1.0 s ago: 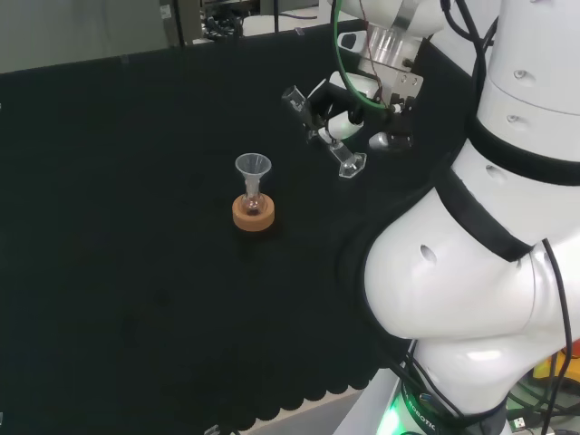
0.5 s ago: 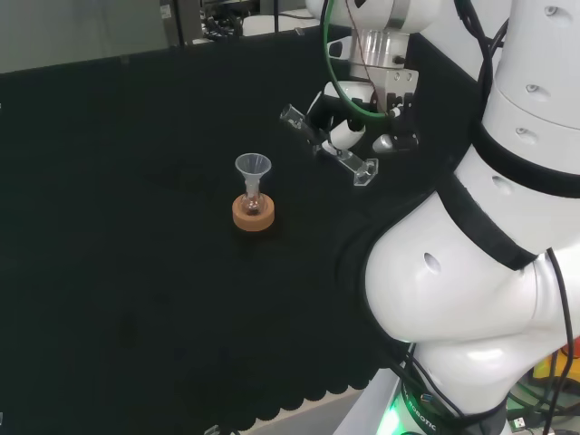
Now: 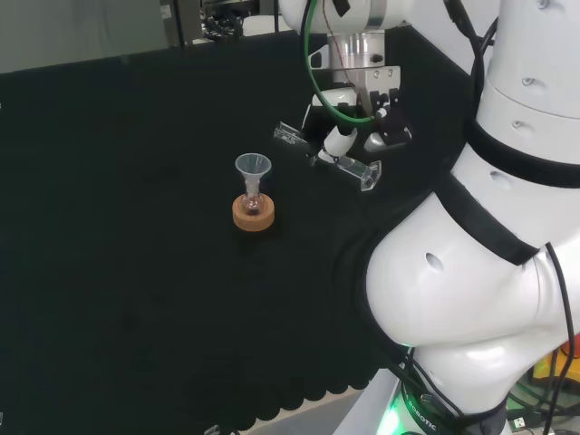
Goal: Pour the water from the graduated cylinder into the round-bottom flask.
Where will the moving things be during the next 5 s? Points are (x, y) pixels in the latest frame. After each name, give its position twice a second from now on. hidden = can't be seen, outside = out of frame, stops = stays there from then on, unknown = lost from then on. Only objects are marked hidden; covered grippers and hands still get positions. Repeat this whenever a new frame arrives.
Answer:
clear glass graduated cylinder: (326, 154) (323, 159) (324, 162) (322, 163) (320, 164) (316, 163) (312, 163) (311, 163) (316, 161) (319, 157) (321, 154)
robot's hand: (313, 162) (309, 168) (313, 172) (311, 174) (309, 174) (306, 175) (304, 175) (300, 176) (308, 173) (312, 170) (313, 167)

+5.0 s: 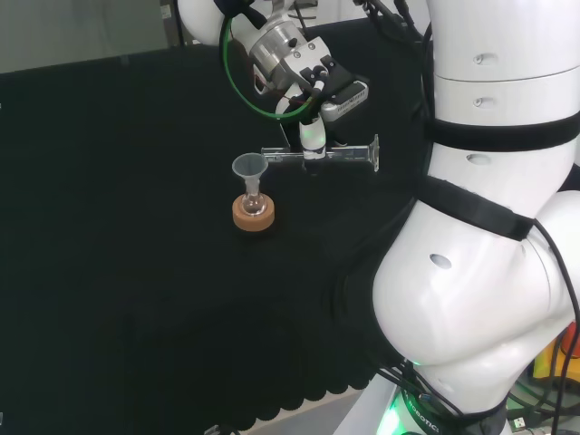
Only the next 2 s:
clear glass graduated cylinder: (321, 154) (319, 152) (315, 151) (288, 152) (288, 147)
robot's hand: (313, 167) (312, 166) (308, 164) (281, 164) (277, 158)

